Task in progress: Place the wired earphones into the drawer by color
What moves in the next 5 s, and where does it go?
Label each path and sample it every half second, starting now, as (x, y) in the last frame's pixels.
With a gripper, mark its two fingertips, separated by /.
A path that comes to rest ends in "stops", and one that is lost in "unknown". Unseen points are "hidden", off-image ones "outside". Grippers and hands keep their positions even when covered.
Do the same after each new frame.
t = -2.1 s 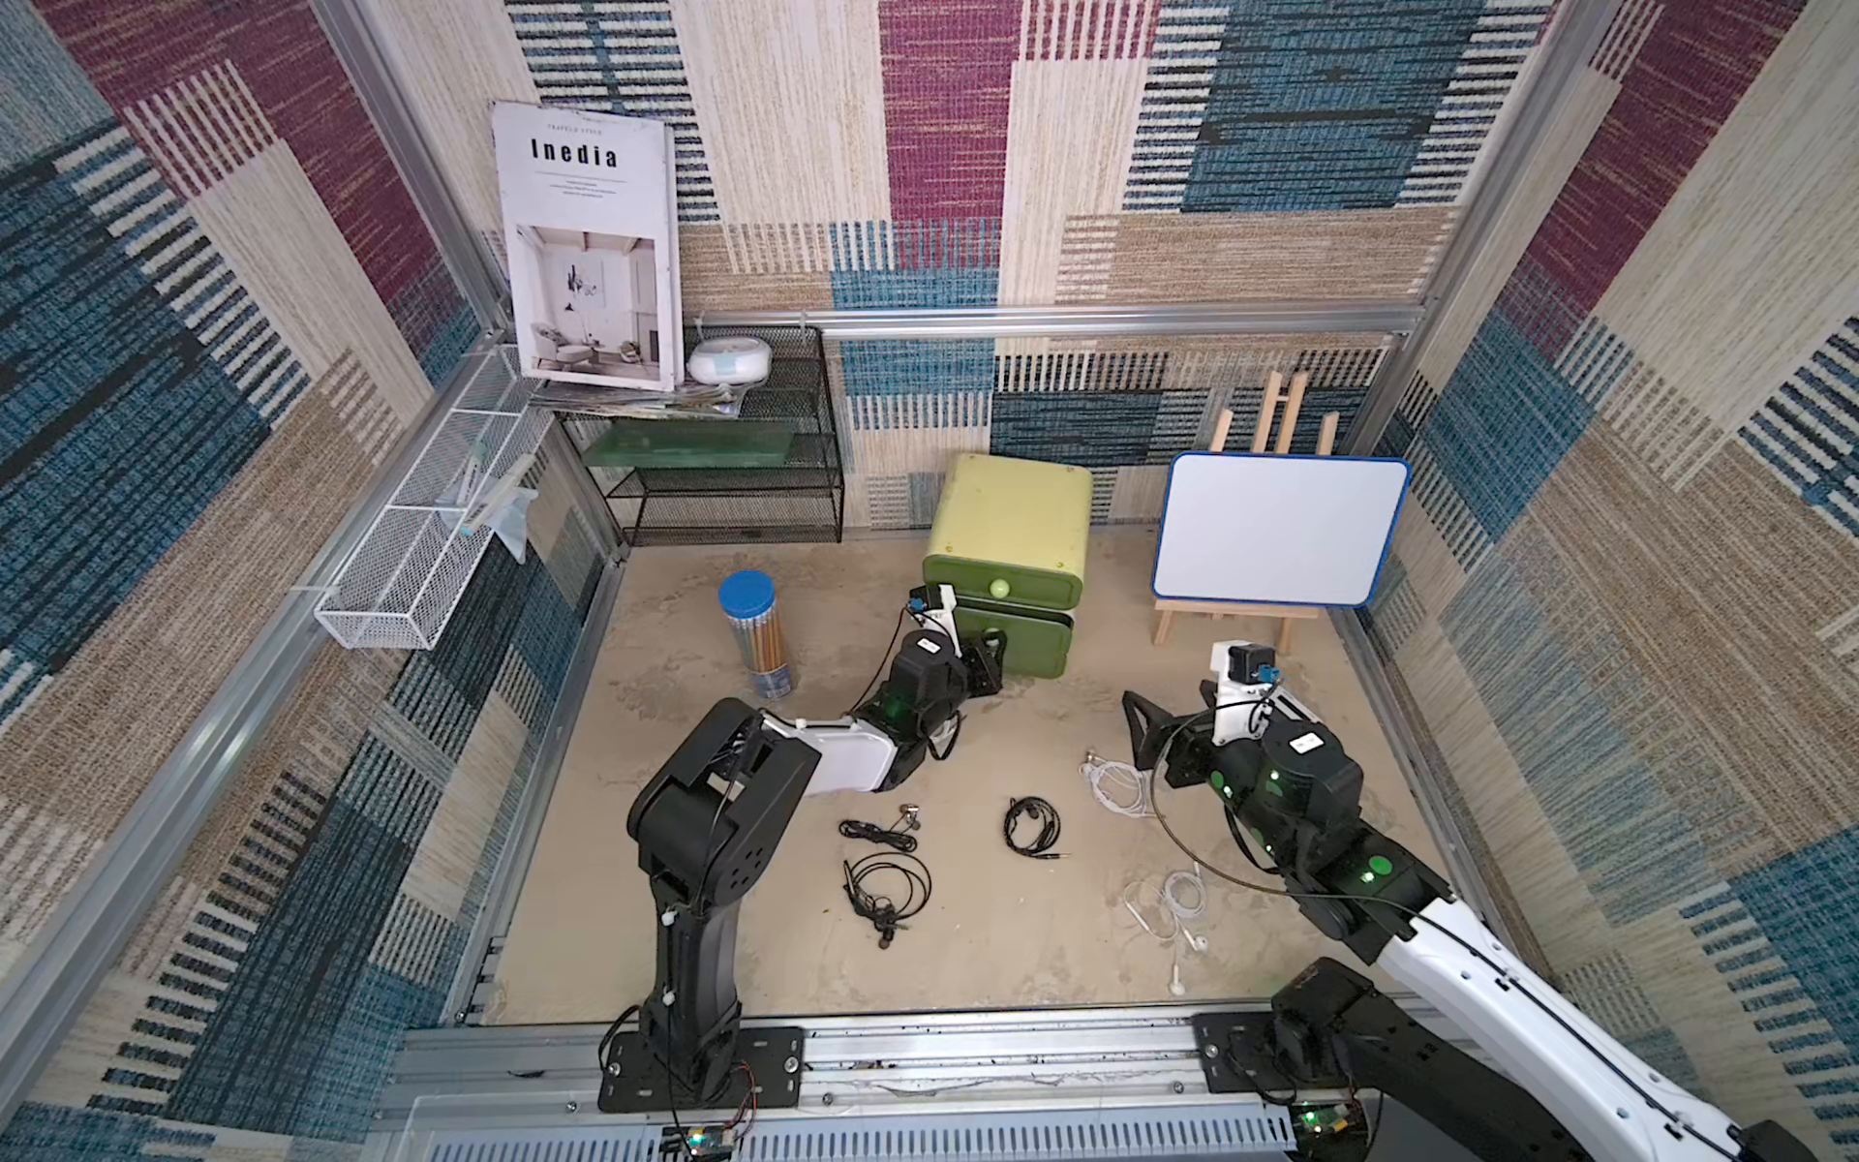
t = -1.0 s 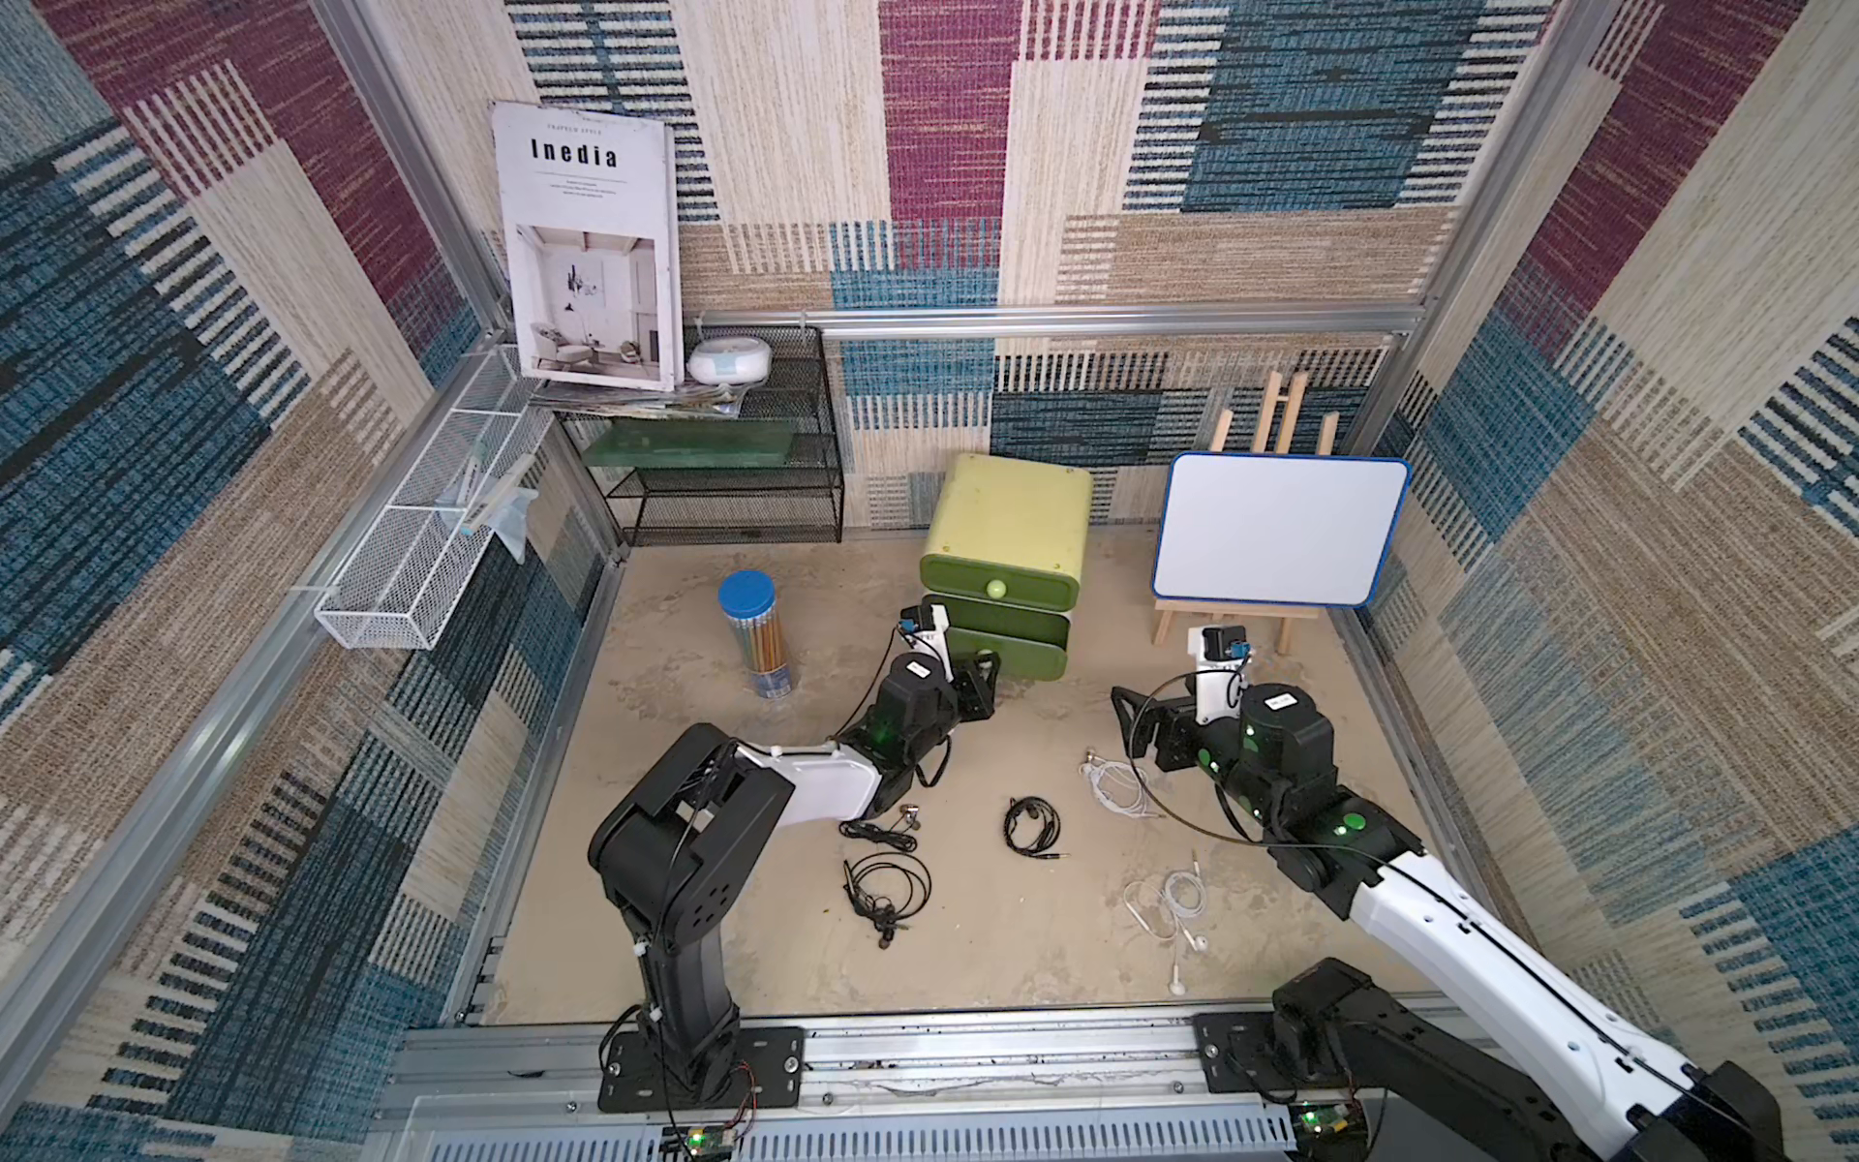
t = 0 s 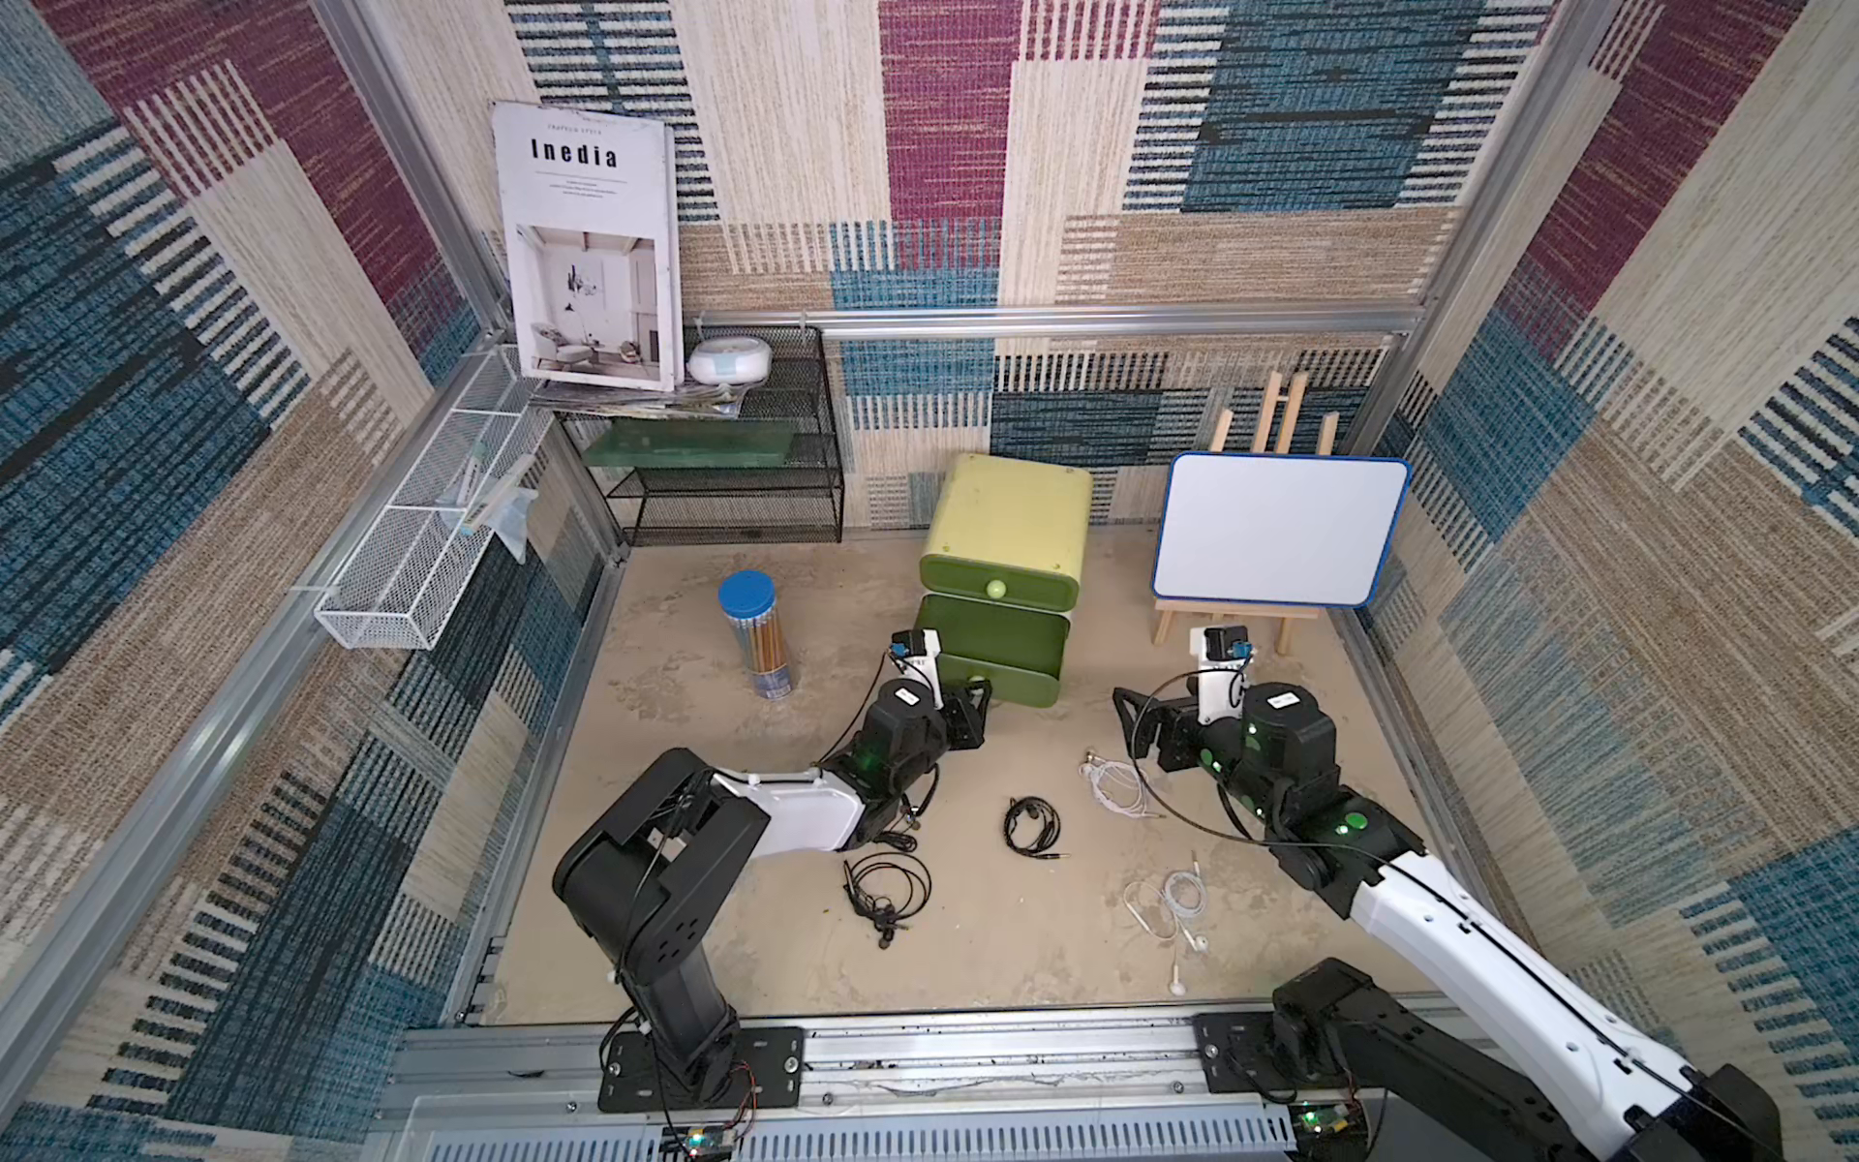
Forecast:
coiled white earphones: (1118, 784) (1118, 784) (1118, 784) (1118, 784) (1118, 784) (1118, 784) (1118, 784) (1118, 784) (1118, 759) (1103, 698) (1060, 646)
robot's left gripper: (975, 688)/(990, 687) (968, 691)/(992, 687) (933, 694)/(979, 687) (862, 738)/(932, 731) (824, 772)/(898, 769) (814, 778)/(889, 775) (810, 779)/(885, 776) stops
robot's right gripper: (1116, 692)/(1187, 682) (1117, 692)/(1188, 682) (1112, 714)/(1181, 705) (1103, 753)/(1163, 753) (1121, 774)/(1165, 779) (1126, 783)/(1160, 787) (1131, 784)/(1152, 786) (1137, 784)/(1144, 785) (1139, 753)/(1145, 753) (1130, 691)/(1136, 691) (1080, 634)/(1086, 632)

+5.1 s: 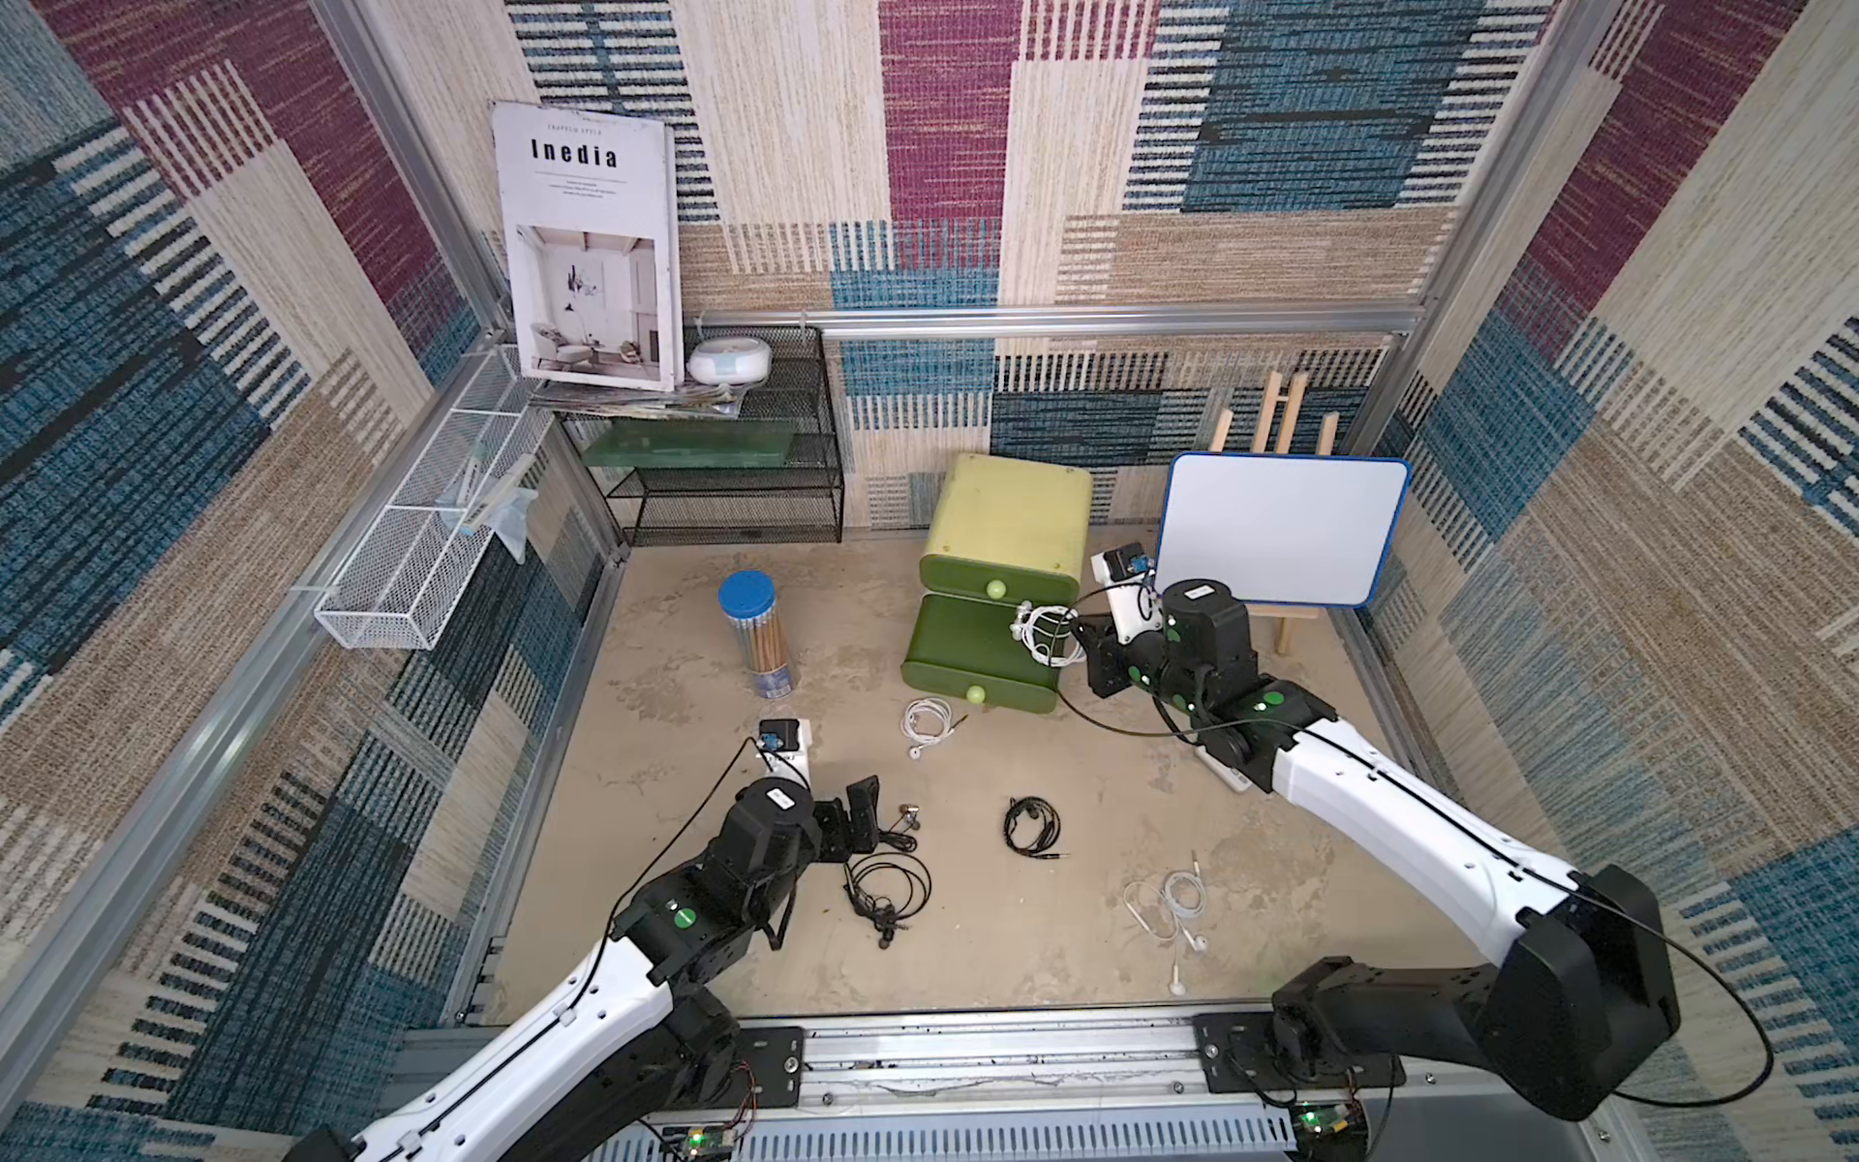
coiled white earphones: (1046, 633) (1014, 633) (999, 652) stops
robot's left gripper: (800, 782)/(875, 781) (801, 784)/(877, 784) (801, 784)/(877, 785) (818, 770)/(895, 771) (847, 757)/(919, 756) (860, 751)/(912, 747) (875, 735)/(916, 728) (888, 728)/(917, 722) (897, 729)/(919, 725) (909, 730)/(917, 729) (900, 728)/(903, 727)
robot's right gripper: (1071, 624)/(1077, 621) (1032, 624)/(1038, 620) (1009, 637)/(1016, 632) (1019, 649)/(1049, 628) (1080, 711)/(1122, 687) (1112, 722)/(1162, 704) stops

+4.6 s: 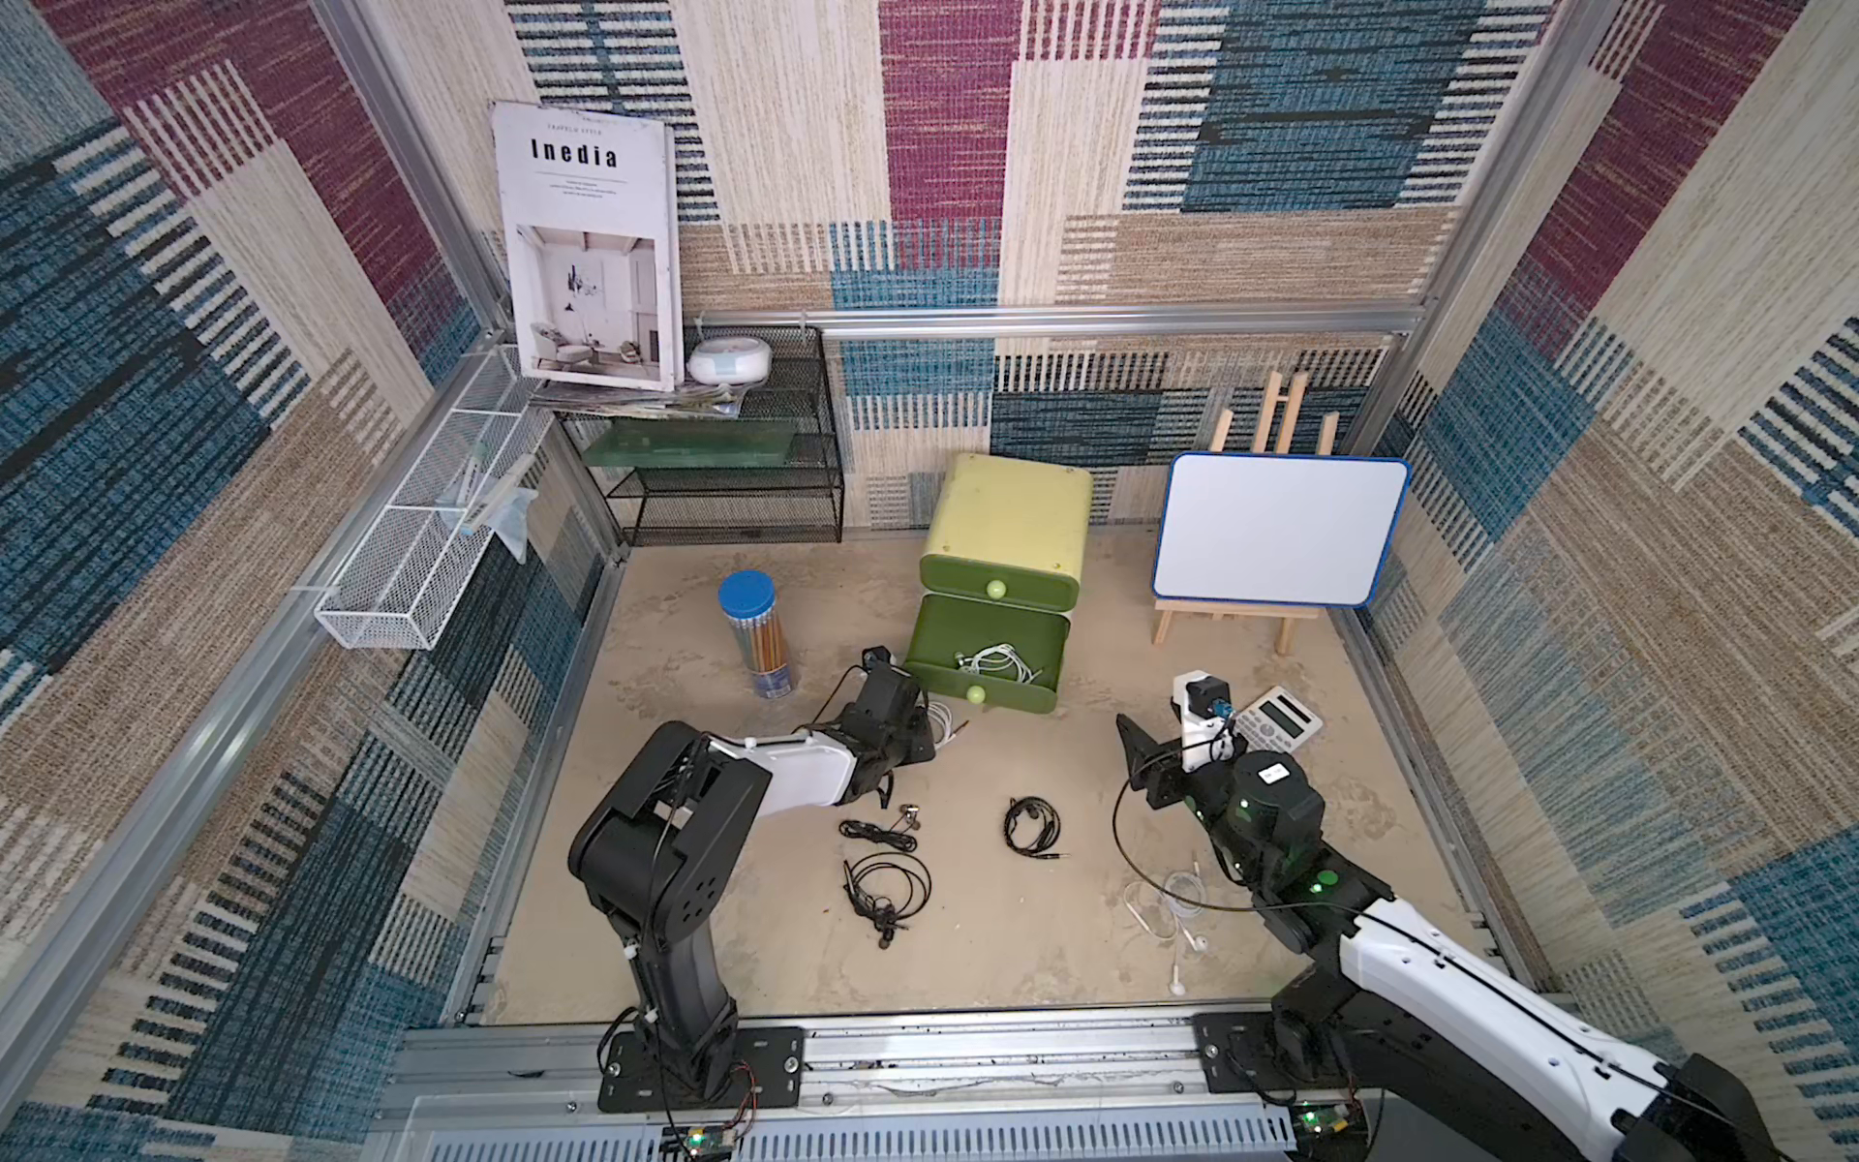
coiled white earphones: (929, 723) (913, 725) (898, 719) (899, 676) (932, 630) (964, 604) (965, 625) stops
robot's left gripper: (909, 731)/(915, 729) (897, 727)/(900, 727) (870, 719)/(873, 718) (869, 672)/(873, 672) (915, 615)/(919, 615) (946, 585)/(950, 586) (946, 617)/(949, 617) (939, 616)/(955, 618) (882, 641)/(948, 645) (828, 743)/(901, 744) (818, 782)/(890, 780)
robot's right gripper: (1119, 718)/(1172, 701) (1120, 718)/(1172, 702) (1121, 718)/(1173, 702) (1124, 717)/(1177, 700) (1125, 717)/(1179, 701) (1128, 716)/(1181, 700) (1129, 716)/(1182, 700) (1131, 714)/(1184, 700) (1128, 734)/(1178, 735) (1119, 807)/(1167, 821) (1125, 852)/(1173, 869)

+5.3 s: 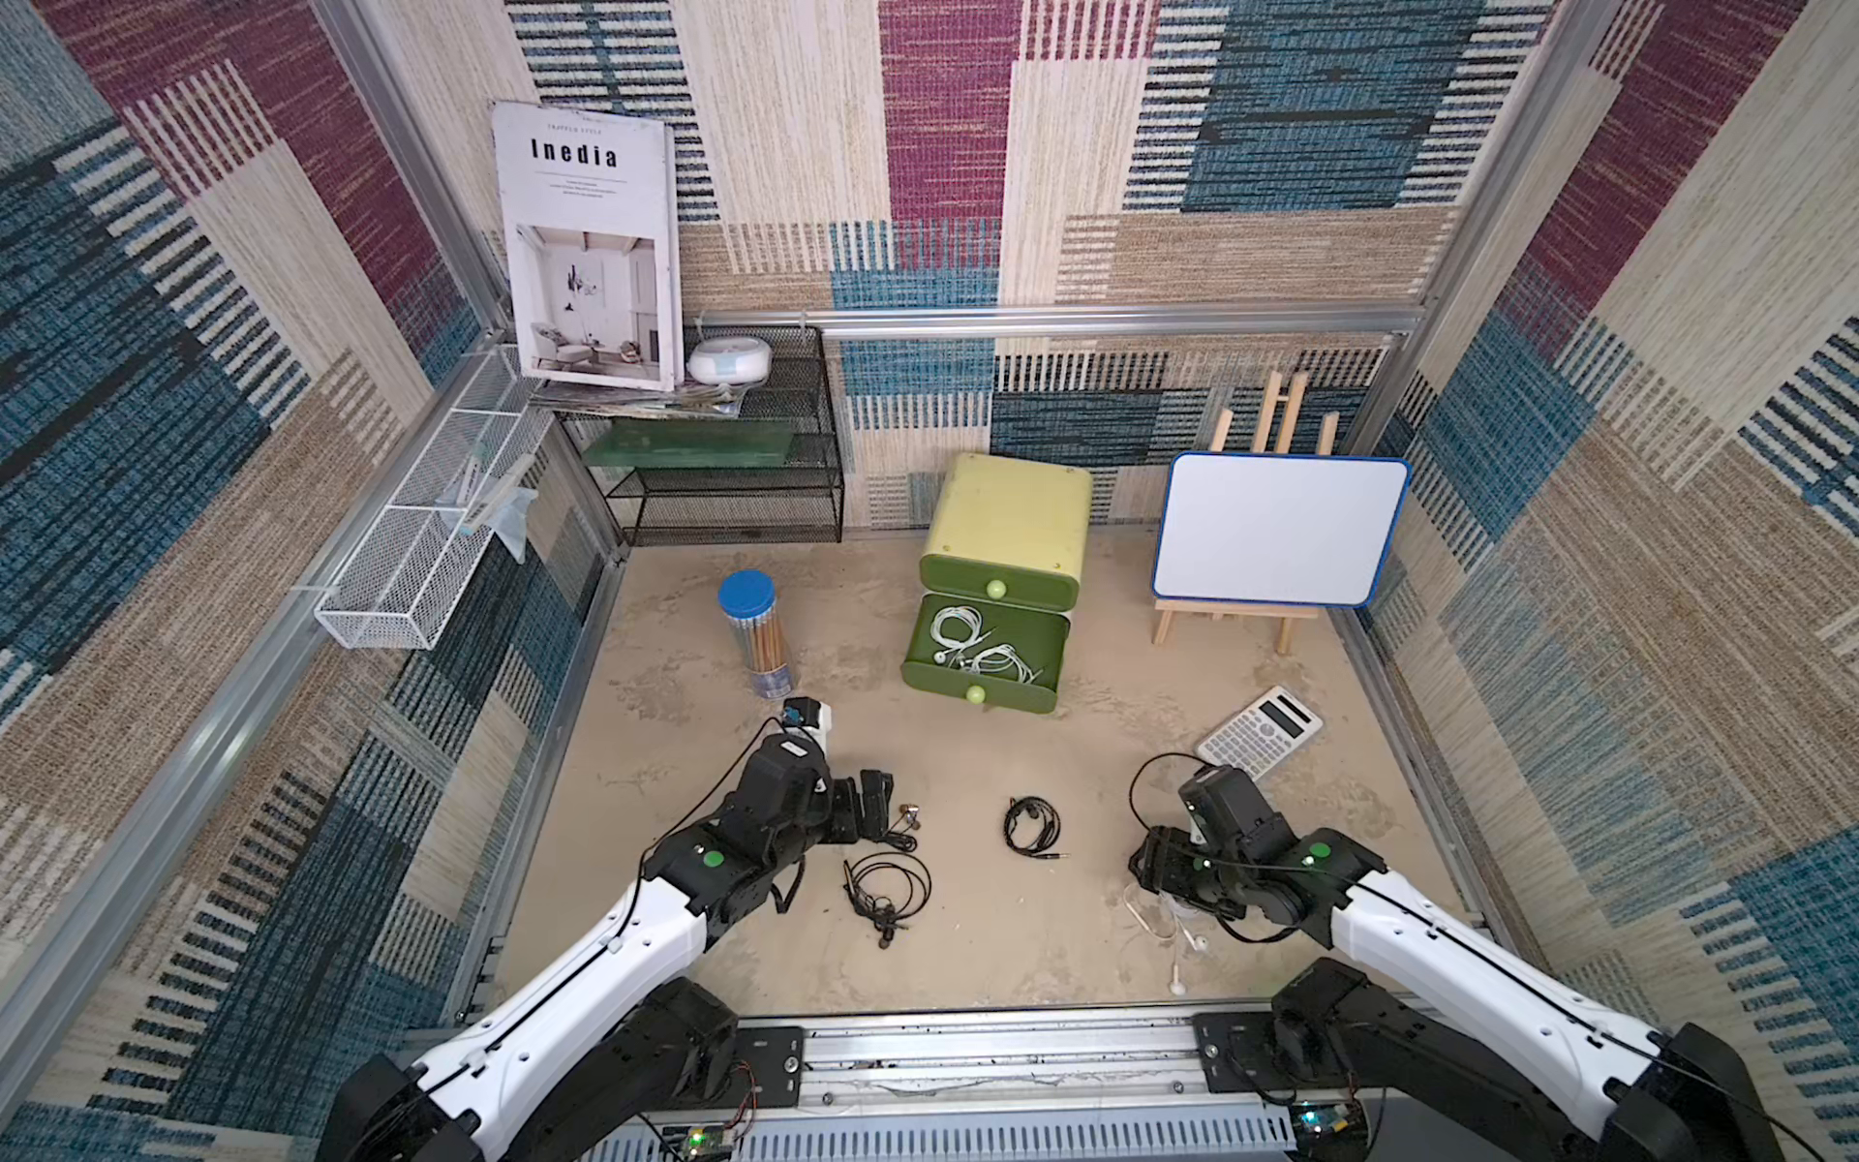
thin loose white earphones: (1173, 912) (1173, 912) (1169, 914) (1159, 904) (1128, 819) (1091, 713) (1043, 627) (1023, 633) (1008, 642) (1021, 645) (1025, 648)
robot's left gripper: (818, 783)/(890, 781) (816, 786)/(888, 784) (816, 787)/(888, 784) (816, 782)/(887, 780) (810, 782)/(881, 777) (815, 783)/(886, 777) (822, 760)/(893, 763) (817, 767)/(889, 773) (815, 768)/(886, 774) (839, 757)/(907, 760) (891, 736)/(951, 735)
robot's right gripper: (1131, 866)/(1176, 883) (1138, 882)/(1173, 895) (1149, 887)/(1159, 890) (1150, 877)/(1154, 878) (1130, 788)/(1133, 789) (1098, 675)/(1101, 675) (1051, 593)/(1054, 593) (1013, 596)/(1016, 596) (994, 610)/(1007, 610) (1009, 620)/(1034, 619) (1076, 665)/(1110, 658)

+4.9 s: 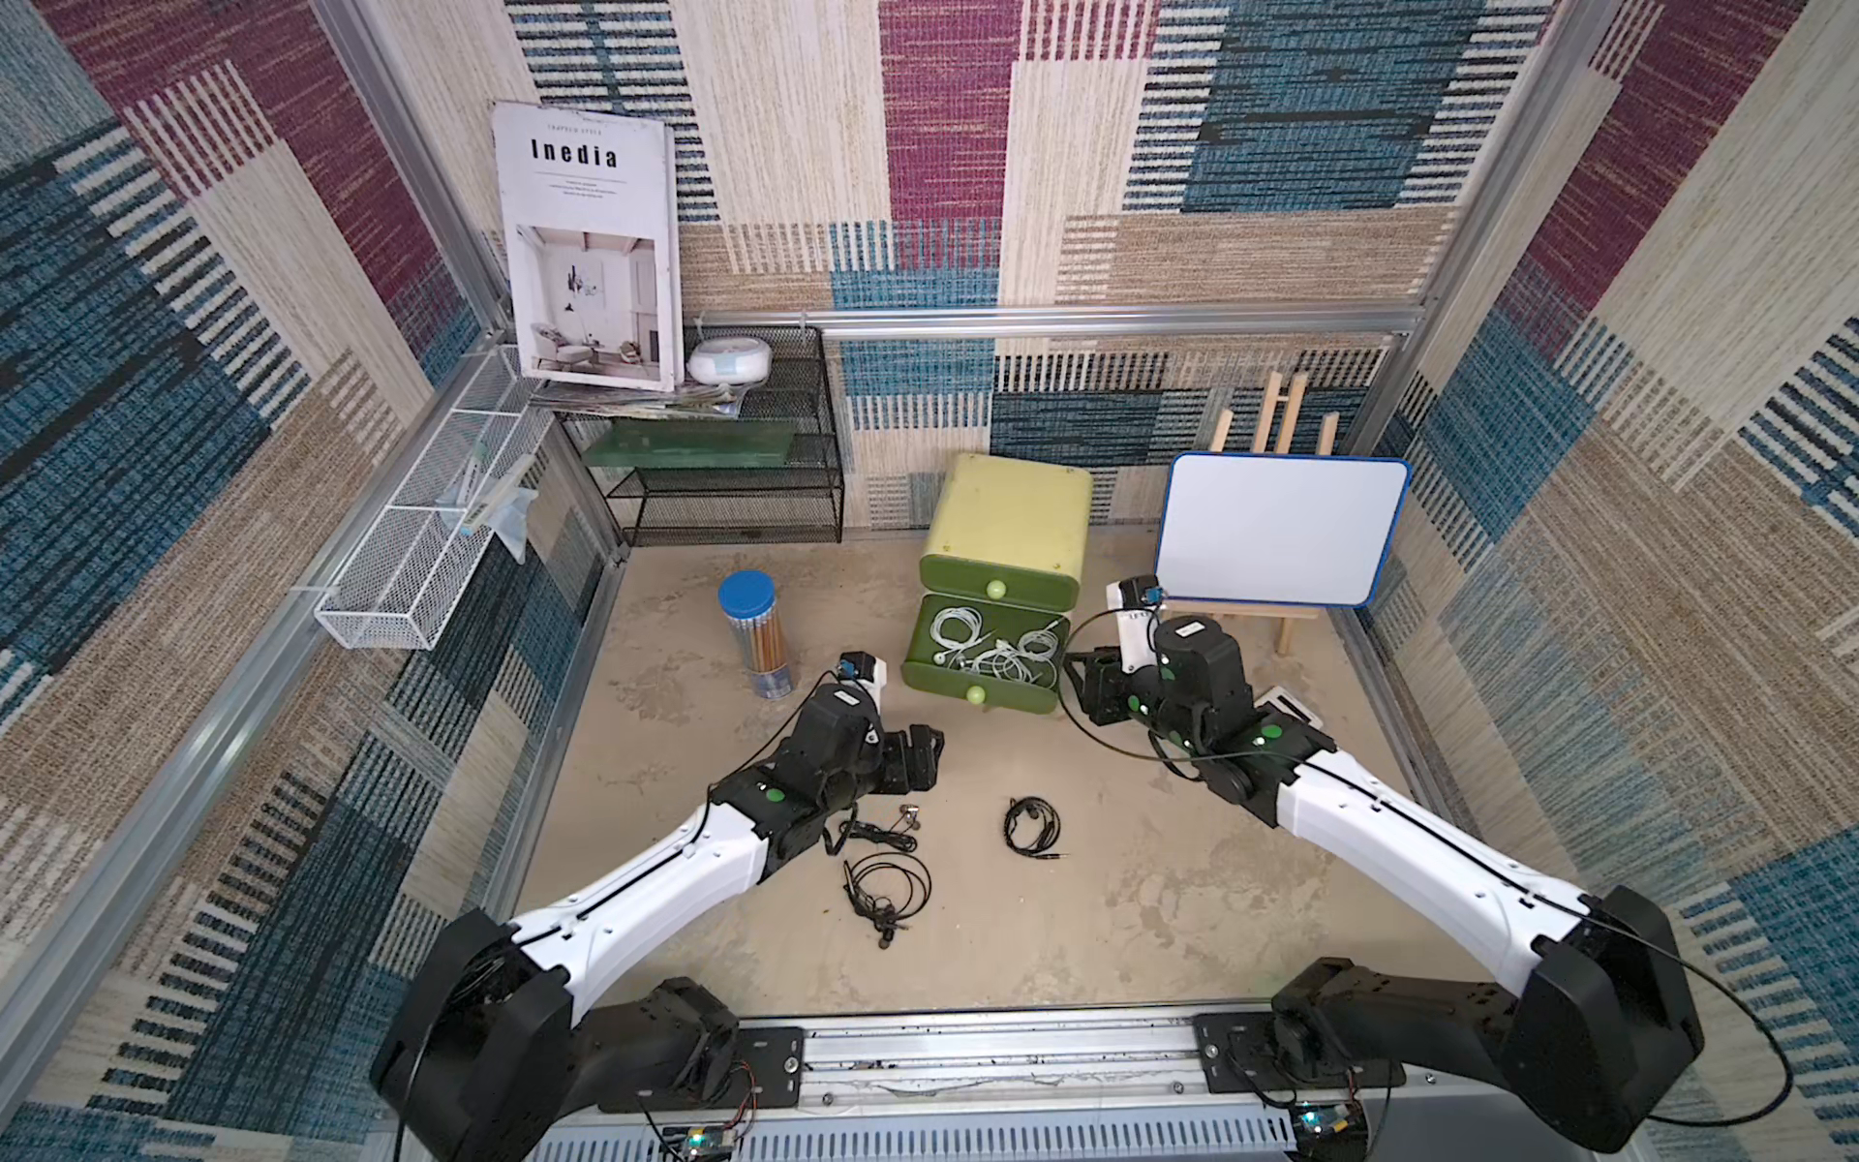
robot's left gripper: (879, 739)/(942, 739) (926, 719)/(973, 718) (945, 708)/(977, 707) (962, 697)/(988, 697) (967, 682)/(992, 682) (976, 658)/(1000, 658) (982, 640)/(1006, 640) (985, 627)/(1009, 629) (979, 630)/(1007, 632) (967, 670)/(1002, 667) (970, 674)/(1000, 664)
robot's right gripper: (1063, 659)/(1094, 653) (1112, 684)/(1161, 674) (1129, 694)/(1196, 685) (1133, 694)/(1198, 687) (1135, 694)/(1200, 686) (1138, 694)/(1204, 687) stops

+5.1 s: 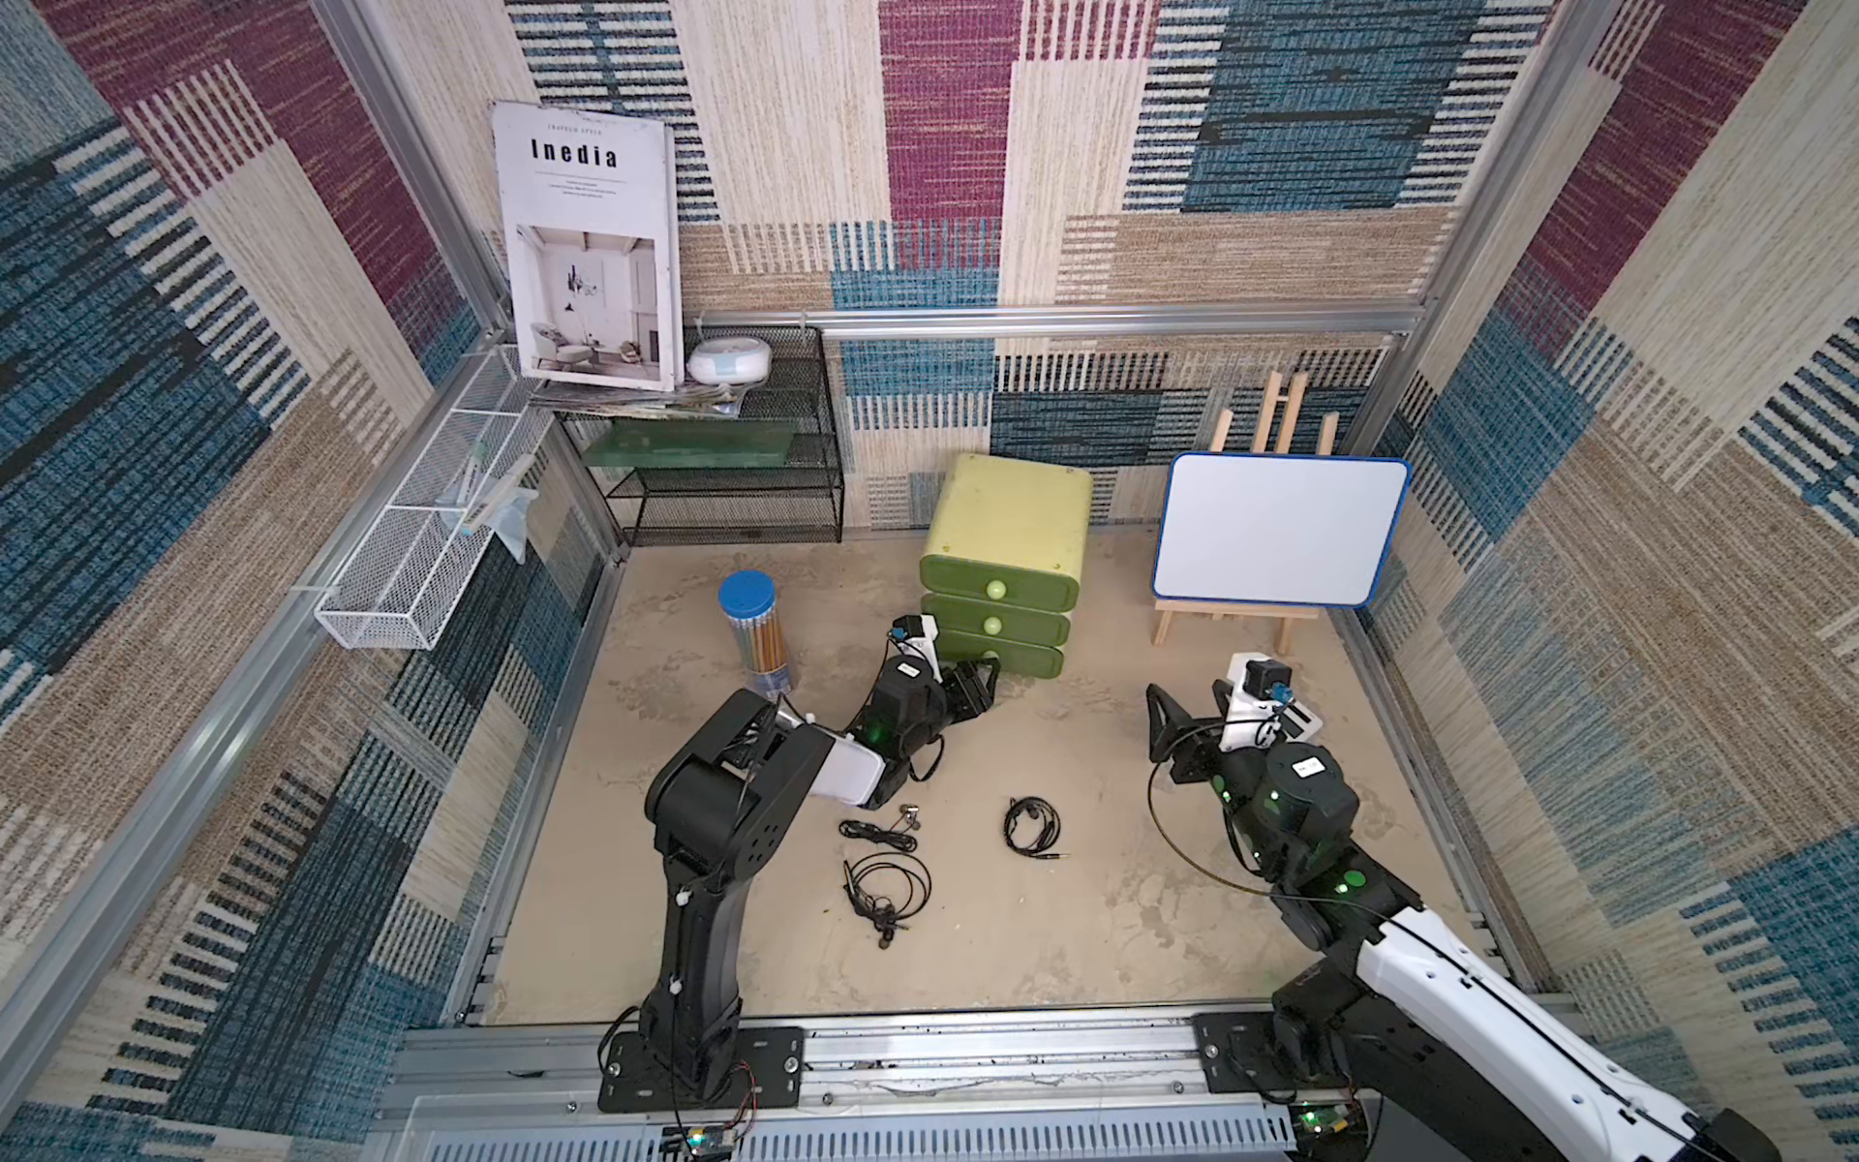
robot's left gripper: (971, 674)/(1000, 664) (981, 665)/(1000, 658) (984, 664)/(999, 658) (987, 660)/(998, 655) (984, 668)/(995, 663) (977, 686)/(990, 682) (970, 711)/(983, 707) (965, 723)/(977, 719) (939, 727)/(975, 715) (873, 739)/(931, 729) (809, 807)/(877, 802)
robot's right gripper: (1151, 688)/(1214, 685) (1153, 687)/(1216, 685) (1154, 688)/(1218, 685) (1155, 687)/(1219, 685) (1154, 688)/(1217, 686) (1154, 688)/(1218, 686) (1155, 687)/(1218, 686) (1154, 688)/(1217, 687) (1131, 709)/(1191, 701) (1068, 755)/(1114, 742) (1035, 815)/(1075, 803)

